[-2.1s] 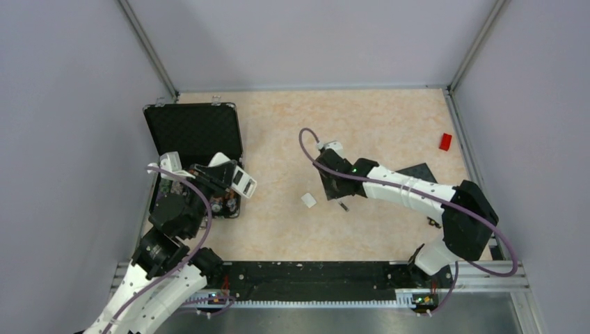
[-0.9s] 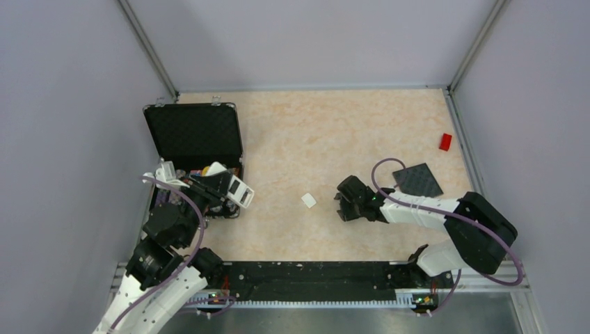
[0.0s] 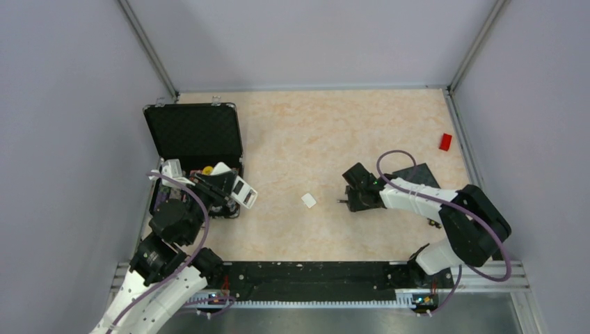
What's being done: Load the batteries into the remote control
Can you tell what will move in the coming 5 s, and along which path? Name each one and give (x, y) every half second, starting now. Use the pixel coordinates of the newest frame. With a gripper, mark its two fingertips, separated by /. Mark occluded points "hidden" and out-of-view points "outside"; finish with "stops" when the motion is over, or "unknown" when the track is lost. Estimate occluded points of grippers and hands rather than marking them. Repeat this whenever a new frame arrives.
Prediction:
white remote control: (234, 185) (233, 184) (236, 182) (241, 182) (245, 181) (250, 181) (255, 180) (259, 179) (264, 179) (269, 178) (273, 178)
small dark battery: (344, 201) (341, 198) (336, 194) (333, 194) (330, 194) (327, 193) (324, 193) (320, 192) (317, 192) (314, 191) (311, 191)
left gripper: (236, 173)/(225, 193) (235, 171)/(224, 193) (238, 169)/(227, 190) (243, 169)/(231, 189) (248, 168)/(235, 188) (253, 168)/(240, 186) (258, 167)/(244, 185) (263, 167)/(248, 184) (268, 166)/(253, 183) (273, 166)/(257, 181) (278, 165)/(261, 180)
right gripper: (346, 197)/(348, 205) (341, 194)/(344, 202) (336, 192)/(339, 198) (332, 191)/(336, 197) (329, 191)/(332, 197) (326, 191)/(329, 196) (323, 190)/(326, 196) (319, 190)/(322, 195) (316, 189)/(319, 194) (313, 189)/(315, 194) (310, 189)/(312, 193)

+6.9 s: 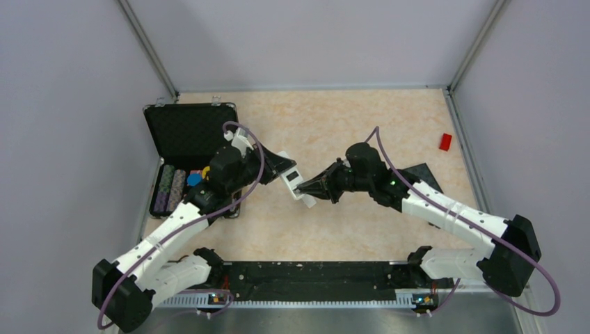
white remote control: (290, 175) (290, 175) (289, 175) (289, 175) (288, 174) (287, 174) (287, 174) (286, 174) (280, 176) (270, 179) (264, 177)
small dark battery: (299, 189) (301, 191) (304, 193) (307, 195) (309, 197) (312, 199) (315, 201) (317, 203) stops
white battery cover: (309, 200) (308, 199) (307, 197) (306, 196) (305, 194) (304, 193) stops
left gripper: (296, 163)/(277, 175) (295, 163)/(277, 175) (294, 163)/(276, 175) (293, 163)/(276, 174) (293, 163)/(275, 174) (292, 163)/(274, 173) (291, 163)/(274, 173) (290, 162)/(273, 173) (284, 164)/(268, 174) (275, 167)/(260, 178) (268, 164)/(254, 176)
right gripper: (298, 187)/(300, 191) (300, 188)/(304, 193) (303, 189)/(308, 194) (305, 189)/(312, 196) (308, 190)/(316, 197) (311, 191)/(320, 199) (313, 192)/(324, 200) (316, 192)/(328, 202) (315, 195)/(327, 199) (314, 201)/(325, 200) (317, 206)/(325, 205)

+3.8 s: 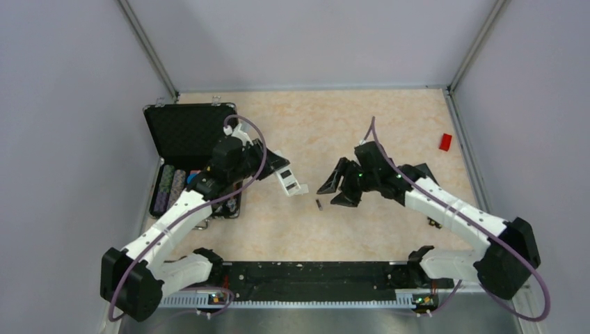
white remote control: (286, 173) (273, 178) (266, 179) (263, 177) (262, 177) (261, 180) (263, 185) (268, 184) (271, 181) stops
small dark battery: (319, 204) (319, 204) (319, 204) hidden hidden hidden hidden (290, 191) (280, 196) stops
left gripper: (289, 162)/(273, 173) (278, 166)/(262, 177) (271, 167)/(256, 178) (266, 165)/(252, 178) (264, 166)/(251, 180) (263, 169)/(250, 183) (264, 174)/(252, 188) (269, 172)/(256, 186) (274, 170)/(260, 183) stops
right gripper: (317, 193)/(331, 203) (313, 199)/(324, 197) (316, 204)/(325, 203) (318, 208)/(325, 206) (320, 210)/(325, 208) (319, 208)/(324, 207) (308, 200)/(312, 201) (287, 192)/(290, 196) (277, 197)/(278, 201) stops

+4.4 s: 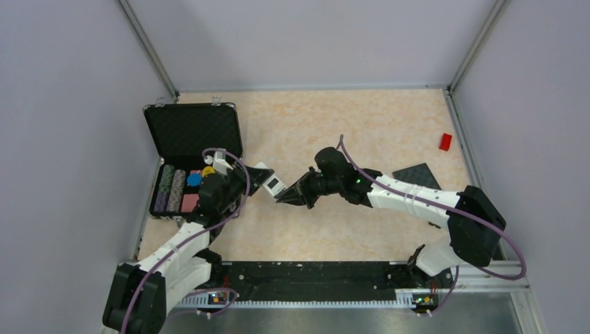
left gripper: (274, 171)/(260, 184) (275, 169)/(261, 182) (275, 172)/(260, 185) (274, 171)/(258, 184) (275, 171)/(259, 184) (276, 168)/(260, 181) (276, 164)/(261, 178) (282, 167)/(264, 179) (287, 173)/(267, 181) stops
right gripper: (277, 197)/(277, 202) (275, 198)/(277, 204) (275, 201)/(277, 205) (274, 199)/(276, 204) (275, 198)/(277, 205) (275, 193)/(280, 208) (274, 186)/(285, 211) (284, 182)/(299, 202) (286, 187)/(306, 193) (274, 198)/(295, 197) (274, 200)/(293, 199)

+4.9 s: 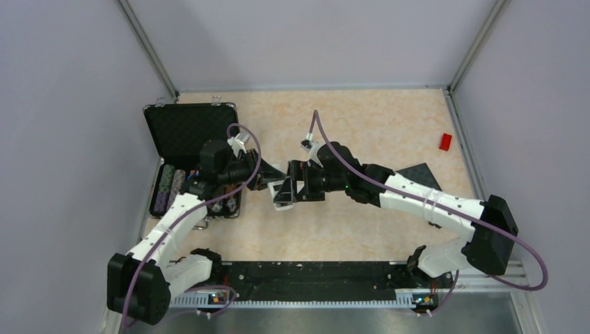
white remote control: (279, 186) (279, 186) (280, 187) (280, 187) (280, 186) (280, 186) (280, 186) (280, 185) (280, 181) (279, 174) (279, 173)
small dark battery: (283, 201) (283, 201) (284, 202) (284, 202) (284, 201) (284, 201) (284, 200) hidden hidden hidden (283, 189)
left gripper: (286, 176)/(266, 184) (286, 176)/(267, 184) (286, 176)/(267, 184) (287, 176)/(267, 185) (288, 175)/(267, 184) (288, 175)/(267, 183) (288, 175)/(267, 183) (288, 174)/(267, 182) (289, 169)/(268, 177) (289, 162)/(267, 172) (289, 161)/(267, 172)
right gripper: (274, 199)/(293, 198) (274, 200)/(291, 200) (276, 200)/(288, 200) (277, 200)/(285, 201) (277, 199)/(284, 201) (276, 199)/(283, 200) (276, 198)/(282, 199) (276, 201)/(281, 202) (276, 197)/(281, 199) (275, 191)/(279, 193) (276, 191)/(280, 193)

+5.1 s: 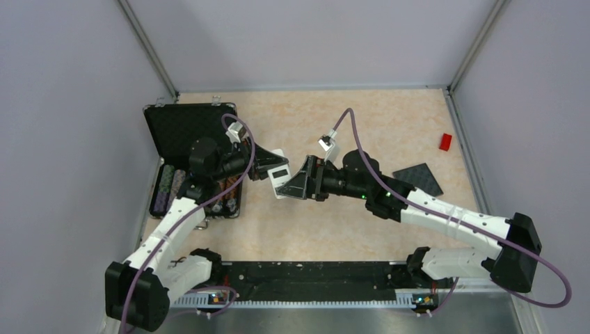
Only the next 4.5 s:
white remote control: (279, 173) (279, 175) (279, 175) (279, 174) (270, 172) (242, 179) (236, 182) (240, 180) stops
small dark battery: (283, 189) (283, 191) (283, 190) (283, 189) (278, 187) (255, 192) (250, 194) (253, 191) stops
white battery cover: hidden hidden hidden hidden (301, 189) (301, 189) (306, 190) (327, 193) (333, 204) (338, 202)
left gripper: (289, 161)/(267, 172) (288, 163)/(266, 173) (287, 163)/(266, 173) (287, 162)/(266, 172) (275, 158)/(256, 171) (244, 167)/(231, 183) (238, 170)/(226, 187) (241, 168)/(230, 185) stops
right gripper: (277, 191)/(280, 193) (276, 191)/(279, 193) (277, 192)/(280, 193) (279, 191)/(283, 193) (296, 187)/(302, 191) (297, 199)/(312, 196) (293, 192)/(313, 187) (315, 191)/(338, 191) (326, 195)/(343, 210) (333, 184)/(348, 210)

